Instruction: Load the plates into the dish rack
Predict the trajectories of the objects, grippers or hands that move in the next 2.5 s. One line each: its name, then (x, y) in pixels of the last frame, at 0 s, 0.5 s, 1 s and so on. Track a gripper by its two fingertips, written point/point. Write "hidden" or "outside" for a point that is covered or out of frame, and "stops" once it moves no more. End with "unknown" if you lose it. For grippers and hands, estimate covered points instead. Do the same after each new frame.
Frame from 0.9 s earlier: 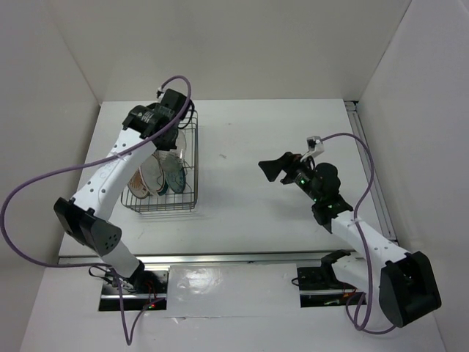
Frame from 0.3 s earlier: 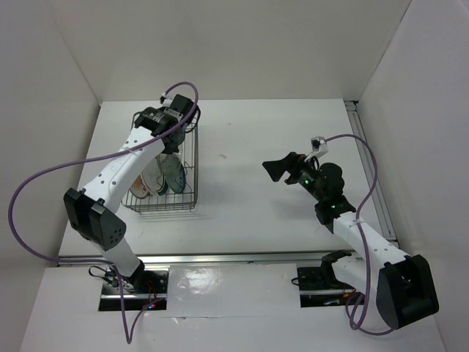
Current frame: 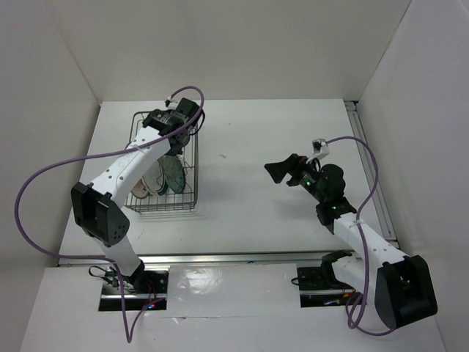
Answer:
clear glass plate: (181, 160) (182, 163) (184, 169) stops
robot's left gripper: (161, 152)/(161, 152) (163, 153)/(163, 153) (163, 154)/(168, 154) (156, 152)/(182, 155) (148, 151)/(177, 152) (127, 172)/(156, 172)
robot's right gripper: (266, 164)/(282, 164) (268, 165)/(284, 166) (269, 166)/(285, 166) (270, 166)/(287, 167) (290, 144)/(315, 147) (309, 156)/(336, 162)

